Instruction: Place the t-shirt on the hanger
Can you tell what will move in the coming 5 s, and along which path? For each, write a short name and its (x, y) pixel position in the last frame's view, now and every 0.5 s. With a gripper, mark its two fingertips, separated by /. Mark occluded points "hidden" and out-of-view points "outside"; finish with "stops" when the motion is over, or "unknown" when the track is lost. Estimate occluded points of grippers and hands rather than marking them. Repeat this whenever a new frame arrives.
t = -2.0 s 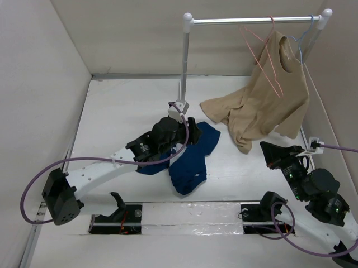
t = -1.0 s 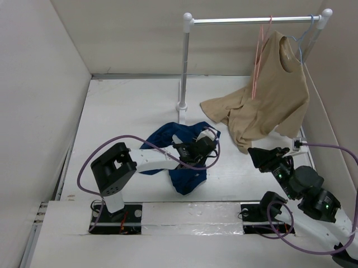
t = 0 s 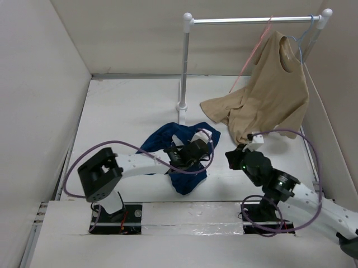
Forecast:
navy blue t-shirt: (182, 154) (180, 154) (179, 151) (185, 149) (193, 157) (193, 157) (193, 157) (193, 156) (193, 156) (194, 157) (195, 158)
pink wire hanger: (255, 55) (255, 57) (257, 59) (262, 58) (261, 57) (263, 60) (262, 60) (262, 60) (261, 60) stops
robot's left gripper: (196, 157)/(196, 157) (186, 158)/(186, 158) (179, 151)/(179, 151) (170, 143)/(170, 143) (182, 155)/(182, 155) (188, 151)/(191, 152) (194, 144)/(199, 146) (191, 143)/(196, 144) (199, 142)/(199, 142) (201, 138)/(201, 138) (204, 145)/(204, 145)
robot's right gripper: (226, 151)/(226, 151) (205, 151)/(217, 152) (201, 137)/(201, 137) (212, 88)/(212, 88) (184, 103)/(191, 101) (203, 123)/(203, 123) (206, 150)/(214, 148) (209, 148)/(209, 148) (215, 139)/(215, 139) (218, 141)/(218, 141) (217, 141)/(228, 140)

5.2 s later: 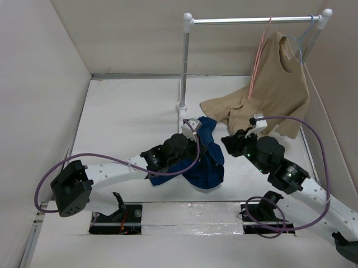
navy blue t-shirt: (196, 159) (196, 159) (196, 159) (196, 159) (196, 159) (194, 157) (190, 150) (188, 145) (189, 145) (188, 147) (187, 141)
pink wire hanger: (259, 58) (257, 55) (256, 56) (259, 57) (266, 61) (258, 83) (242, 124) (236, 146) (232, 147) (221, 138) (208, 128)
robot's left gripper: (206, 147)/(206, 147) (209, 148)/(209, 148) (210, 150)/(210, 150) (208, 151)/(208, 151) (208, 150)/(208, 150) (207, 132)/(207, 132) (192, 113)/(192, 113) (192, 103)/(192, 103) (194, 106)/(194, 106) (207, 119)/(207, 119) (208, 120)/(208, 120)
robot's right gripper: (222, 136)/(226, 136) (250, 58)/(266, 61) (254, 55)/(263, 56) (257, 58)/(258, 58) (275, 55)/(275, 55) (256, 92)/(257, 92) (250, 132)/(250, 132) (244, 154)/(244, 154) (239, 149)/(239, 149) (221, 139)/(221, 139) (206, 128)/(206, 128)

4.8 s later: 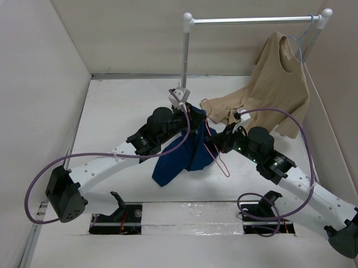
navy blue t-shirt: (187, 146) (186, 132) (187, 130) (189, 130) (189, 131) (188, 136) (187, 143) stops
pink wire hanger: (211, 135) (204, 116) (208, 117) (211, 119) (213, 121) (213, 124) (213, 129) (215, 129) (213, 130) stops
robot's left gripper: (205, 115)/(205, 115) (206, 123)/(206, 123) (197, 121)/(200, 122) (196, 110)/(201, 110) (208, 112)/(208, 112) (203, 124)/(203, 124) (201, 128)/(201, 128) (188, 120)/(196, 120) (185, 114)/(193, 108) (197, 110)/(200, 108) (204, 110)/(204, 110)
robot's right gripper: (210, 135)/(210, 135) (210, 120)/(210, 120) (217, 123)/(217, 123) (221, 127)/(221, 126) (222, 128)/(222, 128) (223, 128)/(223, 128) (225, 126)/(225, 126) (223, 126)/(223, 126) (220, 128)/(220, 128) (219, 130)/(219, 130) (217, 132)/(217, 132)

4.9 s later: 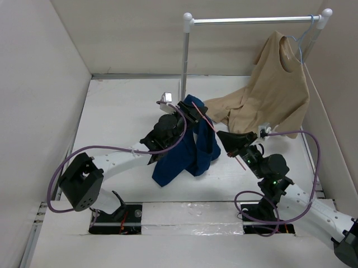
navy blue t-shirt: (189, 142) (191, 140) (190, 138) (190, 138) (189, 137) (187, 137) (186, 139) (182, 146) (183, 149) (181, 154) (182, 156)
pink wire hanger: (214, 131) (202, 131) (196, 128) (196, 128) (193, 126) (190, 115) (190, 114) (188, 114) (189, 116) (186, 129) (184, 137)
robot's left gripper: (202, 110)/(205, 108) (204, 114)/(204, 114) (198, 113)/(198, 113) (197, 112)/(197, 112) (194, 110)/(194, 110) (188, 94)/(188, 94) (192, 95)/(192, 95) (190, 94)/(190, 94) (188, 96)/(188, 96) (186, 119)/(186, 119) (188, 124)/(188, 124)
robot's right gripper: (218, 131)/(218, 131) (214, 132)/(214, 132) (213, 138)/(213, 138) (203, 161)/(210, 157) (201, 160)/(201, 160) (198, 174)/(198, 174) (194, 183)/(194, 183) (181, 197)/(181, 197) (198, 189)/(198, 189) (188, 181)/(200, 174) (191, 154)/(198, 151)

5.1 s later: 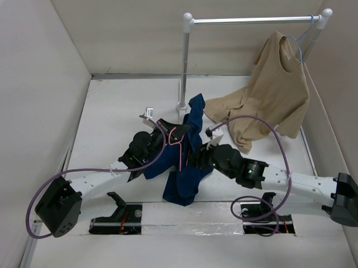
navy blue t-shirt: (182, 156) (183, 156) (184, 157) (184, 159) (182, 160) (184, 160) (185, 161) (190, 164) (205, 160) (221, 137) (231, 133)
pink wire hanger: (184, 139) (183, 140) (185, 142) (186, 147) (185, 147) (185, 148) (184, 149) (189, 144) (210, 129) (251, 92) (251, 83)
robot's left gripper: (188, 125)/(188, 125) (187, 126)/(187, 126) (189, 128)/(189, 128) (191, 135)/(191, 135) (190, 135)/(190, 135) (189, 135)/(189, 135) (187, 136)/(187, 136) (186, 132)/(187, 130) (176, 115)/(181, 113) (174, 109)/(177, 109) (156, 119)/(158, 120)
robot's right gripper: (188, 154)/(196, 151) (191, 148)/(191, 148) (192, 135)/(192, 135) (188, 141)/(196, 138) (190, 165)/(190, 165) (177, 181)/(189, 174) (178, 172)/(180, 171) (194, 165)/(195, 165) (219, 155)/(220, 154) (255, 117)/(256, 117) (246, 102)/(247, 102)

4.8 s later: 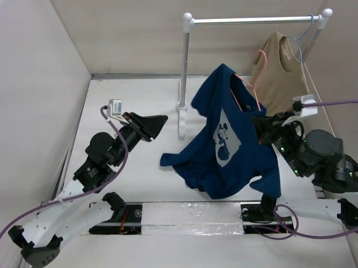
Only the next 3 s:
navy blue t-shirt: (230, 138) (233, 123) (238, 113) (245, 110) (244, 110) (245, 110) (247, 107)
pink wire hanger: (247, 94) (258, 65) (271, 48) (278, 45) (278, 47) stops
robot's left gripper: (163, 115)/(165, 115) (148, 126)/(152, 126) (149, 131)/(153, 131) (152, 133)/(156, 133) (152, 133)/(157, 133) (152, 133)/(158, 133) (145, 124)/(154, 124)
robot's right gripper: (252, 113)/(253, 113) (253, 83)/(254, 83) (274, 61)/(275, 61) (281, 56)/(282, 57) (274, 63)/(275, 64) (273, 58)/(294, 64) (295, 104)/(321, 102)

